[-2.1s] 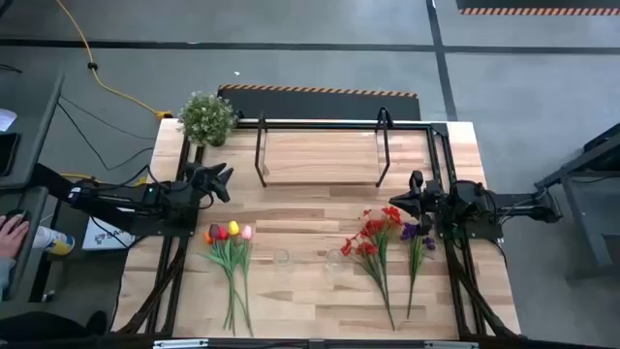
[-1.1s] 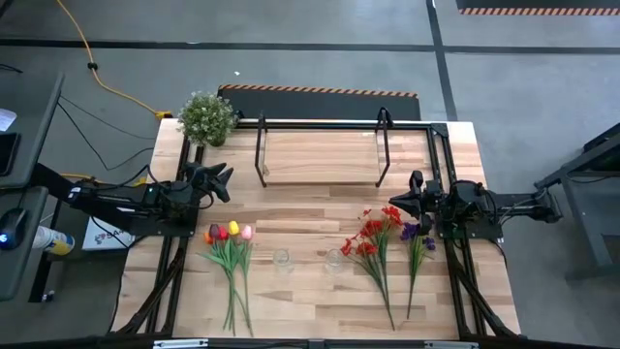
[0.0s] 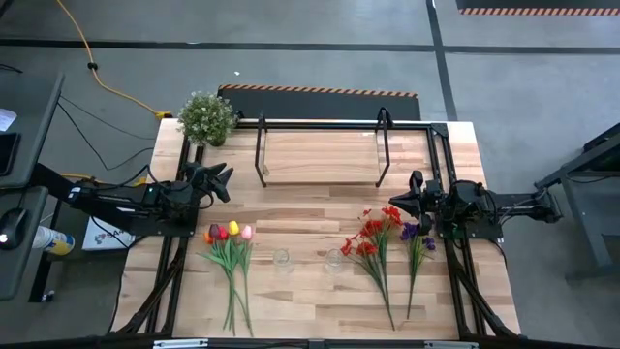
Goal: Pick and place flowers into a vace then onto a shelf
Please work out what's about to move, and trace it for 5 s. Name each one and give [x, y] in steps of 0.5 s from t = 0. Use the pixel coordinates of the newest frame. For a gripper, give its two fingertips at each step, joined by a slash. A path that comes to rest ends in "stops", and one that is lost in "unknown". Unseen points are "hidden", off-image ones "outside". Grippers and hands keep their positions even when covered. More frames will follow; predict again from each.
robot's left gripper: [226, 163]/[233, 168] [226, 163]/[233, 168] [226, 163]/[233, 168] [226, 163]/[233, 168] [230, 166]/[236, 170] [231, 162]/[230, 166] [212, 151]/[207, 158] [217, 155]/[214, 160] [216, 212]/[224, 214] [218, 243]/[227, 245] [195, 247]/[207, 248]
robot's right gripper: [389, 201]/[389, 201] [389, 201]/[389, 201] [399, 191]/[399, 190] [437, 172]/[437, 171] [437, 157]/[437, 157] [438, 155]/[438, 154] [439, 155]/[438, 154] [441, 154]/[441, 153] [445, 152]/[445, 152] [446, 153]/[445, 152] [447, 161]/[446, 160]

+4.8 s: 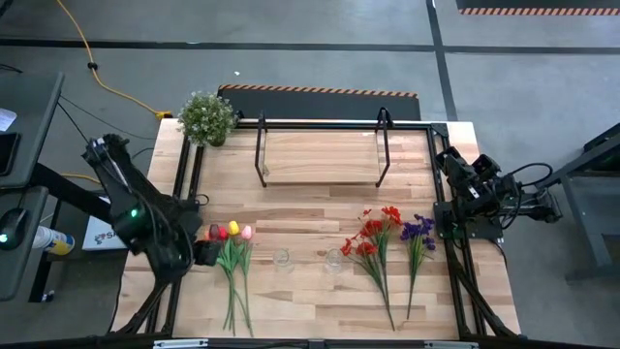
dark purple tulip: [224, 265] [224, 265] [224, 265] [224, 265] [224, 265] [224, 265] [224, 265] [223, 262] [226, 250] [237, 229] [248, 208]
robot's left gripper: [205, 255]/[215, 257] [201, 245]/[212, 246] [213, 245]/[224, 244] [211, 245]/[222, 244] [213, 241]/[224, 240] [213, 248]/[224, 247] [218, 246]/[226, 246] [221, 245]/[222, 245] [219, 226]/[220, 226] [233, 206]/[234, 205] [242, 182]/[243, 182]

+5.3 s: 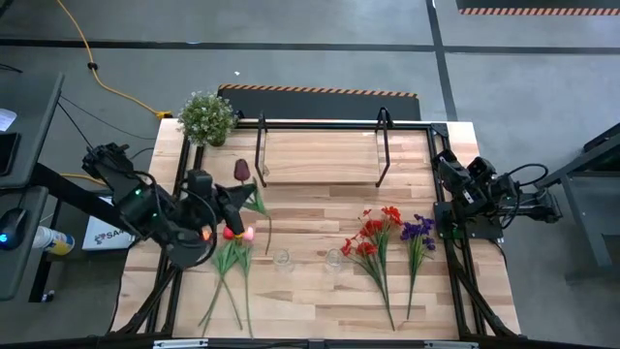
dark purple tulip: [255, 196] [270, 208] [276, 213] [280, 218] [283, 226] [285, 235] [284, 246] [280, 249] [276, 249] [275, 246] [275, 242]
robot's left gripper: [256, 186]/[257, 186] [275, 202]/[275, 203] [277, 202]/[277, 203] [282, 209]/[283, 210] [286, 218]/[286, 219] [290, 229]/[291, 230] [290, 235]/[293, 239] [286, 243]/[289, 248] [280, 241]/[283, 246] [277, 243]/[280, 248] [270, 245]/[273, 250]

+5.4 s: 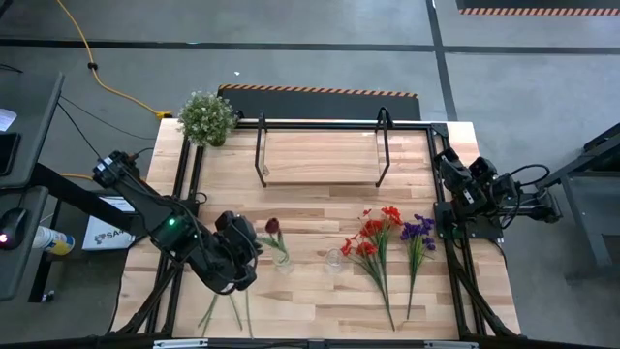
dark purple tulip: [275, 239] [295, 228] [299, 230] [295, 225] stops
robot's left gripper: [262, 245]/[264, 251] [247, 245]/[249, 250] [242, 255]/[246, 258] [228, 272]/[233, 273] [220, 281]/[225, 282] [219, 288]/[224, 289] [218, 287]/[224, 288] [219, 287]/[224, 289] [216, 286]/[227, 289] [219, 287]/[235, 292] [217, 293]/[232, 296]

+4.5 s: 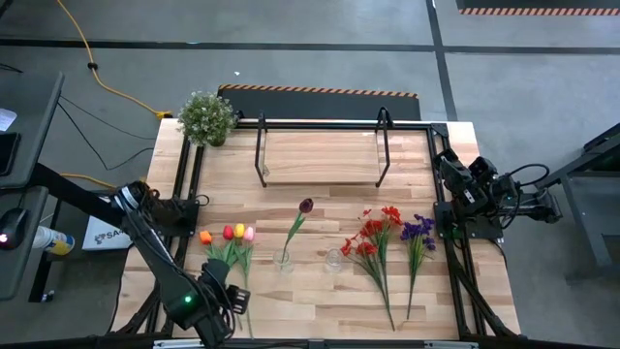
robot's left gripper: [219, 287]/[235, 292] [217, 293]/[232, 296] [216, 295]/[231, 298] [213, 298]/[228, 301] [213, 298]/[228, 300] [217, 298]/[224, 300] [218, 298]/[223, 299] [218, 301]/[227, 303] [215, 301]/[223, 302] stops

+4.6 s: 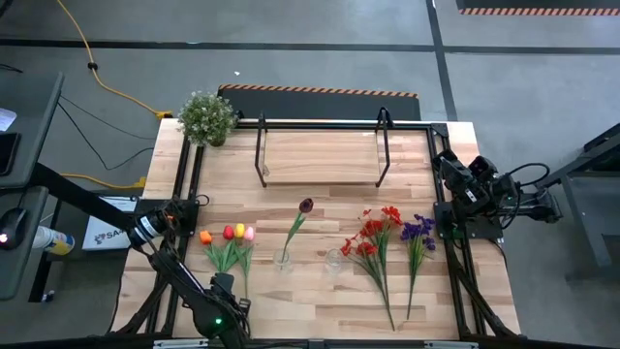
red tulip: [222, 268] [222, 268] [222, 268] [222, 267] [222, 262] [227, 251] [237, 228] [246, 208] [248, 203] [250, 202] [255, 207]
robot's left gripper: [215, 298]/[223, 299] [213, 298]/[222, 299] [214, 296]/[217, 297] [216, 296]/[217, 296] [216, 291]/[216, 291] [224, 282]/[224, 282] [238, 258]/[238, 258] [250, 244]/[250, 245] [257, 240]/[257, 240] [262, 242]/[262, 242] [267, 249]/[267, 249]

